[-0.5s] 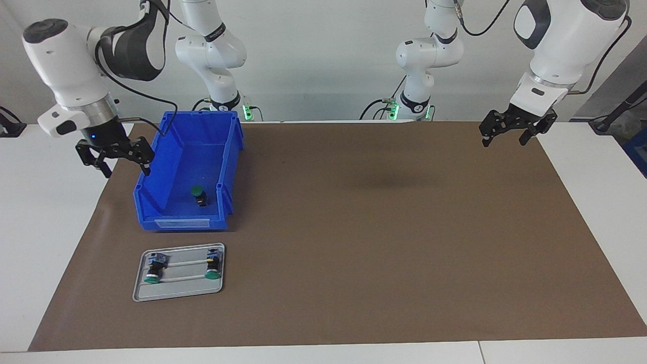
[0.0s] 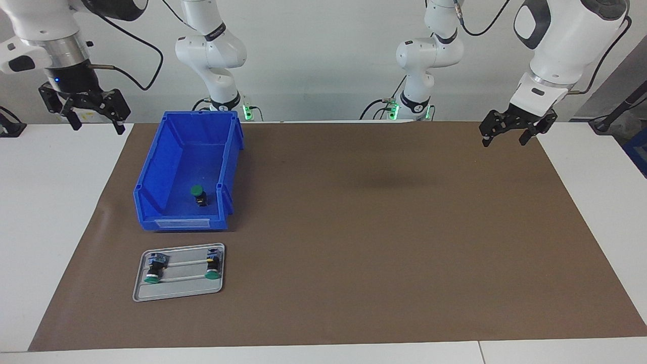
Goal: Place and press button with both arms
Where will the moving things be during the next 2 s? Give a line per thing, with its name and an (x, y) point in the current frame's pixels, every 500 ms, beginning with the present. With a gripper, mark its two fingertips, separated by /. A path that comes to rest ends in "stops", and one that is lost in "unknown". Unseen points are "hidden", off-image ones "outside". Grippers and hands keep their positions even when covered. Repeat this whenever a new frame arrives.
robot's right gripper: (79, 128)/(120, 132) (131, 122)/(168, 127) stops

